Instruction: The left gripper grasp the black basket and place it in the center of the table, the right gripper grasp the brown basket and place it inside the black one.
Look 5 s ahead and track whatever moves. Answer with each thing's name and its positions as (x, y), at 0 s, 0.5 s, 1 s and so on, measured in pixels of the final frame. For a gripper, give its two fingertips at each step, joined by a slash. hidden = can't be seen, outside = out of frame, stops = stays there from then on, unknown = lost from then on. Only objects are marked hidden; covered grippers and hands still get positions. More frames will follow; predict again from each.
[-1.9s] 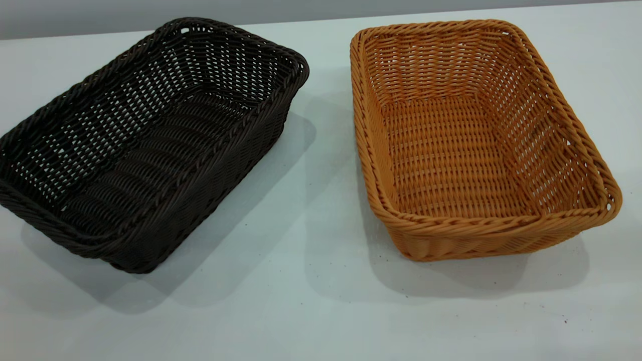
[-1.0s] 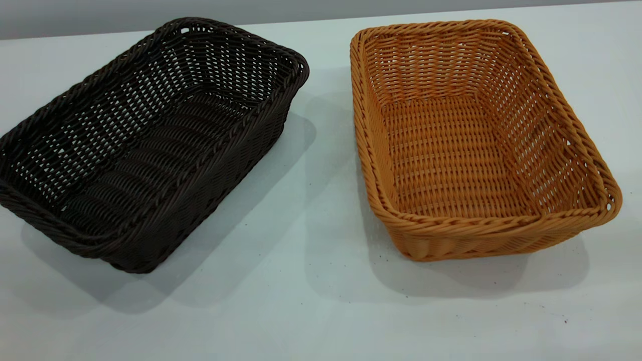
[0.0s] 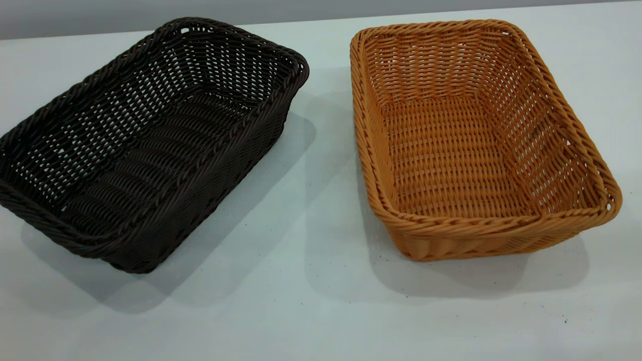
right gripper: outside outside outside outside outside (497, 105)/(526, 191) (447, 171)/(475, 246) (445, 179)/(470, 251) (452, 195)/(477, 262) (469, 201)/(493, 265) (481, 198)/(498, 256)

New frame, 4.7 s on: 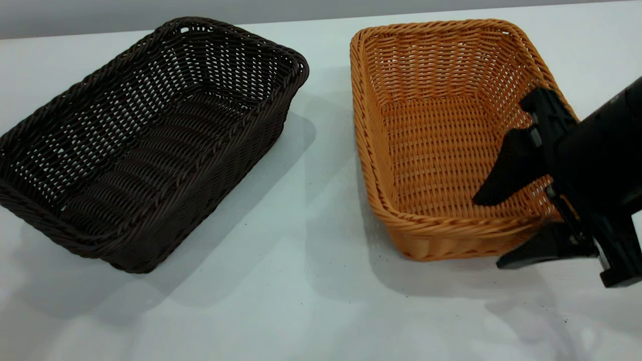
black wicker basket: (150, 143) (150, 143) (150, 143) (150, 143) (150, 143) (150, 143) (150, 143) (150, 143) (150, 143) (153, 144) (207, 168)
brown wicker basket: (473, 139) (475, 135) (476, 130) (477, 126) (474, 106) (502, 74) (529, 43) (534, 29) (536, 17) (535, 11) hidden
left gripper: outside outside outside outside outside outside (241, 95)/(239, 130) (226, 121)/(232, 153) (210, 149)/(225, 178) (203, 168)/(218, 191) (218, 215)/(234, 238)
right gripper: (475, 200)/(499, 264) (484, 197)/(498, 251) (492, 194)/(498, 239) (500, 191)/(498, 226) (523, 158)/(522, 189) outside outside outside outside outside outside

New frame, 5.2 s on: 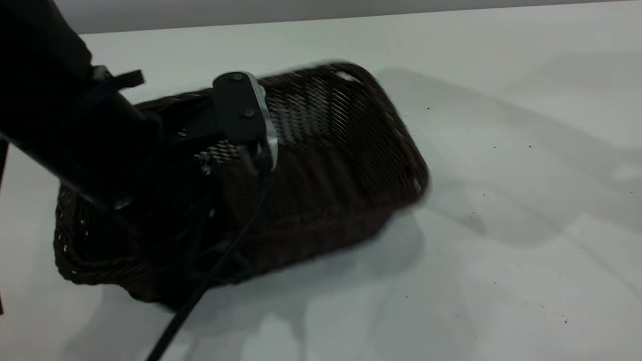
black wicker basket: (244, 183) (248, 187) (253, 190) (258, 198) (263, 203) stops
brown wicker basket: hidden hidden hidden hidden hidden hidden hidden (411, 8) (330, 45) (230, 98) (237, 136)
left gripper: (229, 244)/(246, 269) (229, 245)/(245, 271) (229, 247)/(244, 273) (247, 258)/(252, 290) (268, 261)/(264, 296) (298, 241)/(290, 267) (321, 226)/(309, 246) outside outside outside outside
right gripper: outside outside outside outside outside outside outside outside outside (407, 77)/(434, 72) (407, 100)/(435, 95)

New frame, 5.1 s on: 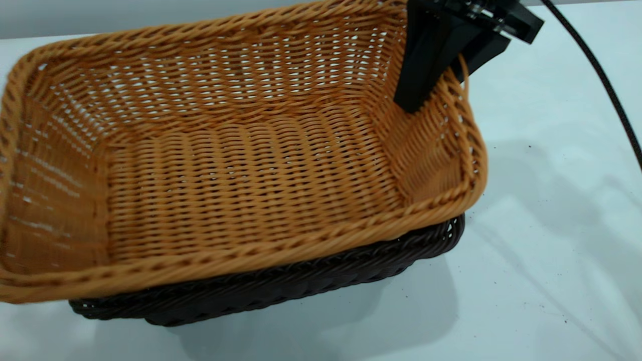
black wicker basket: (266, 203) (267, 203) (267, 212) (274, 212) (281, 213) (290, 213) (314, 212) stops
brown wicker basket: (237, 147) (233, 153) (231, 168) (249, 171) (267, 173) (284, 174) (307, 175) stops
right gripper: (404, 107)/(433, 101) (401, 122)/(430, 115) (405, 144)/(433, 135) (419, 147)/(446, 138) (432, 150)/(458, 140) (441, 150)/(471, 139) (440, 114)/(505, 101) (475, 5)/(537, 3) outside outside outside

